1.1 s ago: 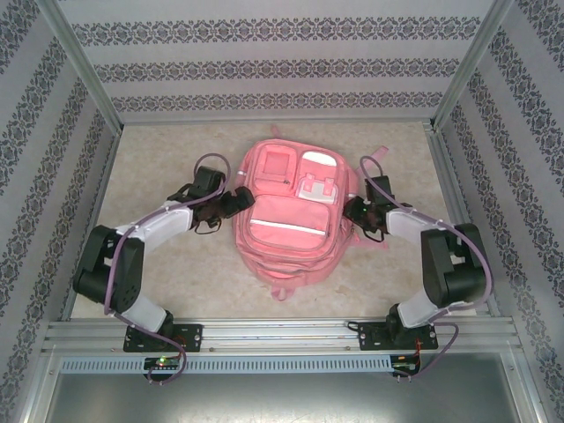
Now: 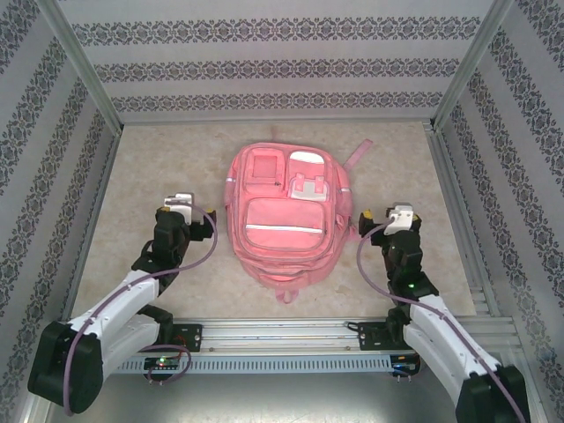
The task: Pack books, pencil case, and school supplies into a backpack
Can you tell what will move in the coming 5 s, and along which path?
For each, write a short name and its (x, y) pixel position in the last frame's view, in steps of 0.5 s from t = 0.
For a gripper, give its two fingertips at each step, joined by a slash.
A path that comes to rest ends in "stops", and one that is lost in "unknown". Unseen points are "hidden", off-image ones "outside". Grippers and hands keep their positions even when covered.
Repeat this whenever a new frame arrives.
robot's left gripper: (179, 206)/(211, 209) (167, 208)/(199, 208) (168, 202)/(199, 202) (166, 194)/(196, 193) (167, 204)/(198, 204) (162, 204)/(193, 202) stops
robot's right gripper: (368, 210)/(401, 210) (381, 208)/(414, 212) (372, 205)/(402, 206) (370, 190)/(400, 192) (370, 198)/(400, 199) (367, 196)/(398, 196) (369, 195)/(400, 196) (365, 196)/(396, 195) (359, 198)/(388, 194) stops

